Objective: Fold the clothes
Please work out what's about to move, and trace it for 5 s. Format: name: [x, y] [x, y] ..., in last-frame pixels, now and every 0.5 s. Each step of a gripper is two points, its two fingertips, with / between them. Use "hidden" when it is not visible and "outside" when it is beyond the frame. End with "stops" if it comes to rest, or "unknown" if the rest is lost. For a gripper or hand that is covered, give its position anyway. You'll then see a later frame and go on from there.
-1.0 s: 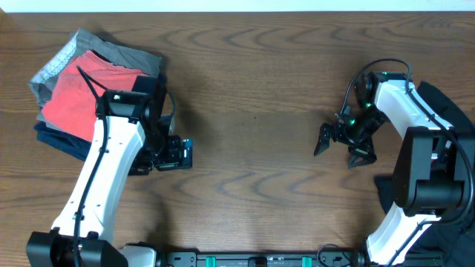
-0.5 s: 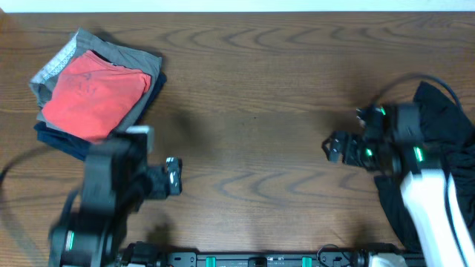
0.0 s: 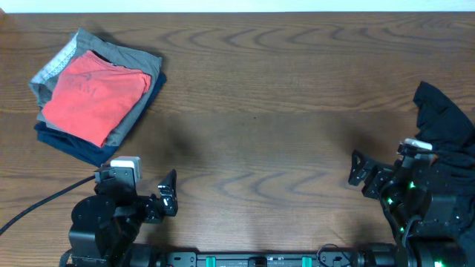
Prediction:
robot's left gripper: [133, 170]/[175, 172] [133, 170]/[175, 172] [133, 170]/[175, 172] [133, 170]/[175, 172] [133, 170]/[175, 172] [133, 170]/[175, 172] [133, 170]/[175, 172] [122, 171]/[162, 166] [127, 154]/[164, 150] stops
robot's right gripper: [355, 152]/[394, 161] [354, 160]/[393, 171] [357, 158]/[398, 163] [346, 146]/[388, 142] [339, 151]/[380, 146] stops

